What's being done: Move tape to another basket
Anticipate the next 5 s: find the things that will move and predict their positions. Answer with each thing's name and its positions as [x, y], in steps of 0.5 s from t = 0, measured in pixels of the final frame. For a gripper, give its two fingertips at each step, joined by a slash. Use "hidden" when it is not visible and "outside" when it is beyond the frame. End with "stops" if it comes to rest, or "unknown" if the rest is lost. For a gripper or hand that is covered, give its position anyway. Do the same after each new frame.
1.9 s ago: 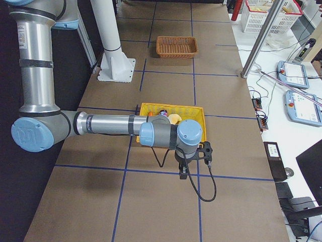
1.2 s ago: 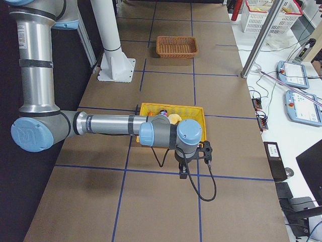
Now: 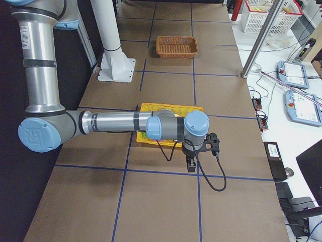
yellow tape roll: hidden hidden hidden [188, 128] [188, 128] [188, 128] [188, 128] [189, 124] [191, 121] [192, 117] [193, 102]
robot's right gripper: [187, 150]/[189, 168] [190, 137]/[192, 154] [188, 131]/[190, 146] [187, 125]/[190, 139] [191, 121]/[193, 134] [191, 123]/[193, 136] [190, 127]/[192, 139] [188, 129]/[190, 141] [189, 132]/[189, 136] [193, 122]/[193, 125] [197, 103]/[197, 106]

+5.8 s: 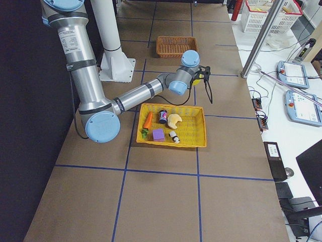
yellow tape roll: [194, 79] [186, 64] [177, 49] [167, 34] [163, 30] [161, 29] [159, 27] [159, 27] [159, 28] [162, 27] [168, 25]
robot's left gripper: [193, 9]/[194, 11] [188, 19]/[191, 19] [179, 24]/[183, 21] [171, 26]/[178, 19] [167, 22]/[175, 12] [162, 25]/[170, 15] [160, 26]/[168, 16] [158, 26]/[166, 17] [158, 27]/[165, 18] [161, 25]/[163, 23] [165, 23]/[167, 21]
robot's right gripper: [189, 78]/[188, 81] [183, 69]/[183, 72] [173, 55]/[172, 59] [165, 41]/[165, 44] [162, 36]/[161, 39] [159, 33]/[158, 36] [157, 33]/[157, 36] [157, 33]/[156, 36] [156, 33]/[156, 36] [157, 29]/[155, 40] [158, 28]/[155, 42]

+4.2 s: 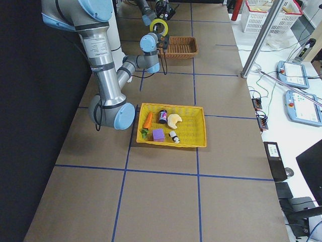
yellow tape roll: [159, 28] [164, 26] [169, 24] [174, 25] [177, 31] [180, 36] [178, 41] [176, 47] stops
robot's left gripper: [159, 27]/[164, 21] [161, 25]/[163, 23] [170, 22]/[172, 20] [180, 27]/[182, 26] [183, 32]/[185, 32] [181, 39]/[182, 39] [176, 46]/[177, 46] [175, 45]/[176, 46] [176, 32]/[177, 35] [183, 15]/[182, 20] [186, 2]/[185, 6]
robot's right gripper: [157, 31]/[156, 38] [157, 28]/[155, 41] [159, 29]/[157, 43] [172, 37]/[168, 51] [185, 52]/[184, 66] [193, 74]/[196, 86] [195, 81]/[199, 93] [195, 82]/[199, 93] [195, 88]/[200, 100] [197, 112]/[203, 126] [186, 145]/[191, 162]

